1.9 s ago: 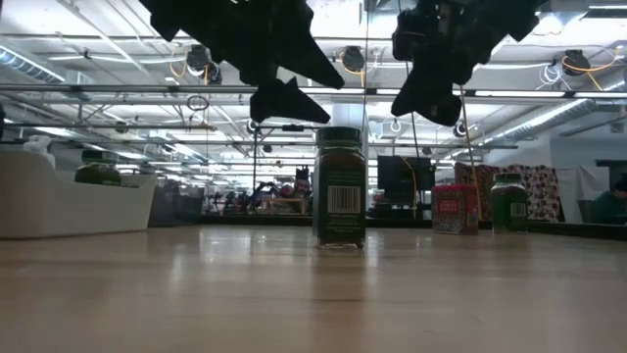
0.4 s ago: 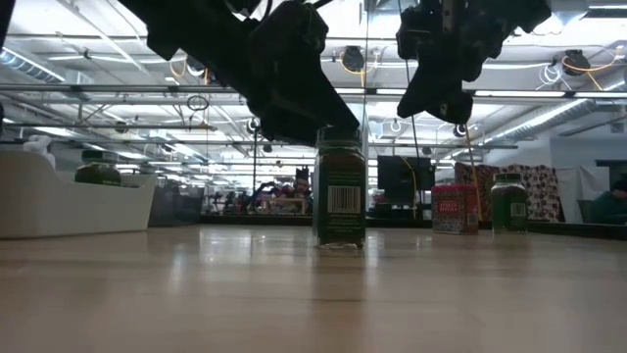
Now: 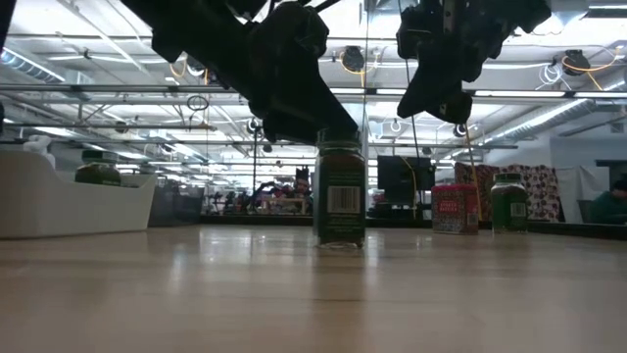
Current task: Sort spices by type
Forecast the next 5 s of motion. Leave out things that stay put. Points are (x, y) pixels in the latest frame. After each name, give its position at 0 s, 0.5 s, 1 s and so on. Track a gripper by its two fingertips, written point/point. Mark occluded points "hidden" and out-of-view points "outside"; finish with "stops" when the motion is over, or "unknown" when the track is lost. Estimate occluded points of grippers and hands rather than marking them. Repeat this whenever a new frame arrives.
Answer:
green-labelled glass spice jar: (340, 186) (317, 184) (266, 150) (216, 171) (220, 182) (223, 182) (223, 182) (223, 182) (223, 182) (222, 182) (215, 181)
robot's left gripper: (344, 149)/(351, 133) (332, 143)/(314, 129) (293, 102)/(254, 75) (241, 125)/(190, 106) (257, 143)/(199, 119) (255, 88)/(218, 47) (199, 126)/(229, 78) (204, 133)/(250, 92) (214, 143)/(264, 117) (205, 160)/(256, 138) (206, 160)/(232, 147)
robot's right gripper: (398, 113)/(398, 113) (399, 114)/(399, 114) (400, 115)/(400, 115) (399, 118)/(399, 118) (398, 119)/(398, 119) (396, 123)/(396, 123) (386, 114)/(386, 114) (402, 110)/(402, 110) stops

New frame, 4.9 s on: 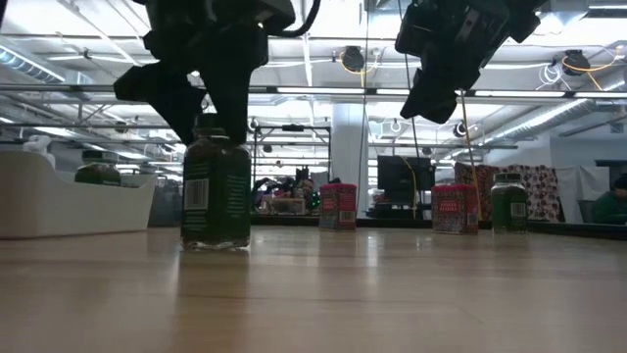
green-labelled glass spice jar: (217, 181) (210, 181) (198, 182) (188, 182) (186, 181) (191, 182) stops
robot's left gripper: (205, 159)/(236, 145) (215, 159)/(194, 150) (214, 165)/(174, 160) (202, 166)/(165, 157) (200, 162)/(165, 152) (200, 162)/(166, 152) (212, 162)/(171, 151) (229, 102)/(194, 75) (187, 82)/(227, 38) (159, 121)/(219, 98) (177, 125)/(236, 100)
robot's right gripper: (402, 114)/(402, 114) (402, 114)/(402, 114) (408, 110)/(408, 110) (408, 109)/(408, 109) (408, 109)/(408, 109) (408, 110)/(408, 110) (404, 113)/(404, 113) (391, 98)/(391, 98) (394, 93)/(394, 93) stops

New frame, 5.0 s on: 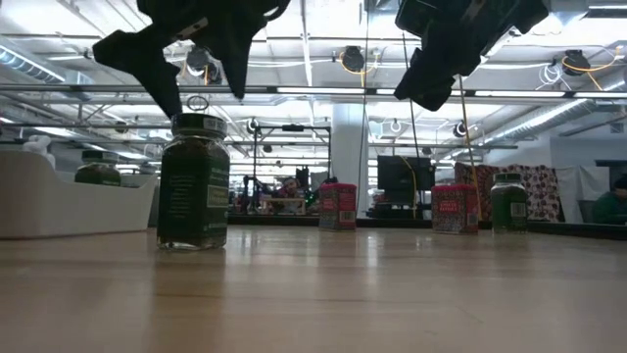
green-labelled glass spice jar: (194, 182) (194, 182) (194, 182) (195, 176) (195, 170) (187, 159) (141, 128) (95, 97) (60, 136) (56, 161) (59, 172)
robot's left gripper: (177, 125)/(236, 100) (181, 139)/(240, 116) (176, 149)/(234, 129) (179, 148)/(228, 131) (184, 146)/(222, 133) (184, 111)/(217, 94) (124, 53)/(150, 39) (89, 66)/(112, 59) (62, 110)/(82, 111) (58, 136)/(77, 137) (58, 151)/(76, 152)

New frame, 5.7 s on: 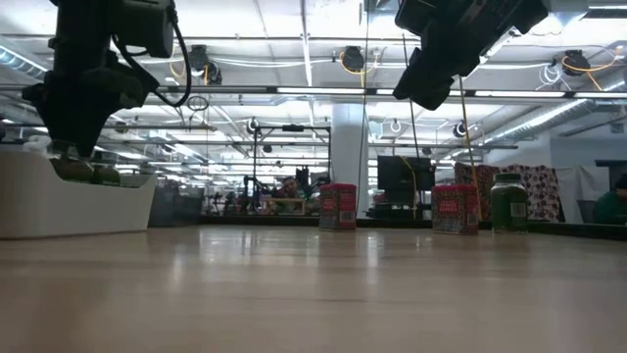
green-labelled glass spice jar: (65, 184) (58, 185) (51, 185) (45, 186) stops
green-labelled glass spice jar: (509, 204) (509, 204) (509, 204) (509, 204) (509, 204) (509, 204) (509, 204) (509, 204) (510, 204) (511, 204) (457, 136)
robot's left gripper: (66, 156)/(84, 156) (52, 154)/(72, 156) (49, 147)/(73, 149) (86, 111)/(111, 109) (205, 83)/(227, 63) (262, 101)/(279, 80) (272, 103)/(289, 79) stops
robot's right gripper: (395, 94)/(395, 94) (395, 94)/(395, 94) (395, 94)/(395, 94) (395, 94)/(395, 94) (398, 116)/(398, 116) (468, 140)/(468, 140) (491, 167)/(506, 169) (493, 187)/(516, 185) (497, 201)/(519, 199) (501, 200)/(515, 199) (450, 122)/(462, 125)

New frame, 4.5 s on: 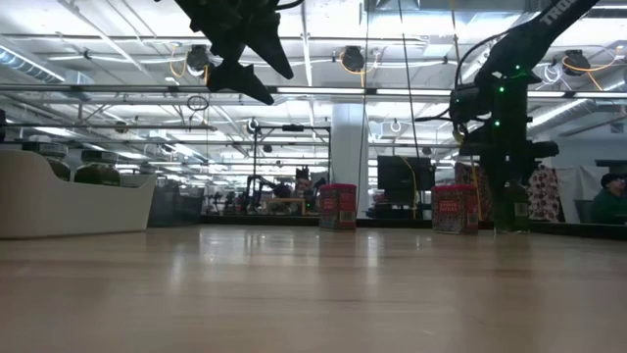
green-labelled glass spice jar: (511, 204) (457, 136) (379, 106) (319, 160) (330, 190) (329, 191) (329, 191) (329, 191) (329, 191) (330, 191) (233, 214)
robot's left gripper: (272, 103)/(290, 78) (272, 103)/(290, 77) (226, 110)/(241, 88) (199, 102)/(212, 82) (200, 102)/(212, 82) (207, 99)/(221, 78) (273, 86)/(292, 51) (325, 121)/(359, 96) (323, 146)/(360, 134) (313, 151)/(350, 143) (311, 163)/(348, 156)
robot's right gripper: (501, 200)/(515, 199) (450, 122)/(462, 125) (361, 67)/(370, 79) (311, 145)/(319, 154) (319, 181)/(329, 188) (320, 128)/(331, 144) (410, 51)/(410, 73) (473, 64)/(478, 94) (464, 57)/(469, 89) (460, 53)/(464, 85) (456, 53)/(460, 85)

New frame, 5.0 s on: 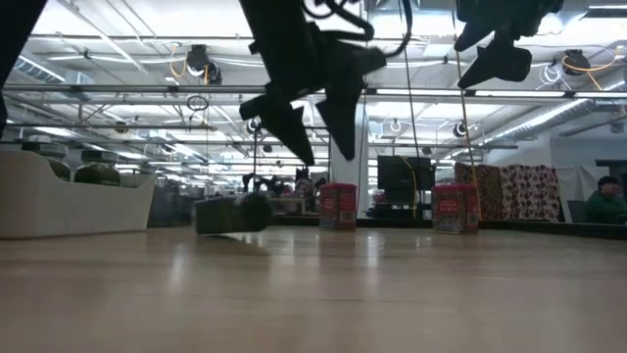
green-labelled glass spice jar: (233, 214) (218, 218) (215, 219) (215, 219) (215, 219) (215, 219) (215, 219) (213, 219) (230, 188) (258, 160) (285, 146)
robot's left gripper: (311, 163)/(348, 156) (262, 172)/(285, 177) (260, 175)/(242, 182) (253, 179)/(220, 187) (255, 186)/(219, 189) (256, 196)/(218, 196) (248, 223)/(208, 225) (242, 230)/(207, 231) (247, 213)/(222, 214) (327, 79)/(335, 67) (300, 118)/(320, 104)
robot's right gripper: (456, 53)/(460, 85) (456, 54)/(460, 86) (456, 54)/(460, 86) (456, 53)/(460, 86) (456, 54)/(460, 86) (456, 54)/(459, 86) (452, 66)/(457, 96) (451, 70)/(456, 99) (451, 70)/(456, 99) (452, 70)/(456, 99) (457, 63)/(459, 94)

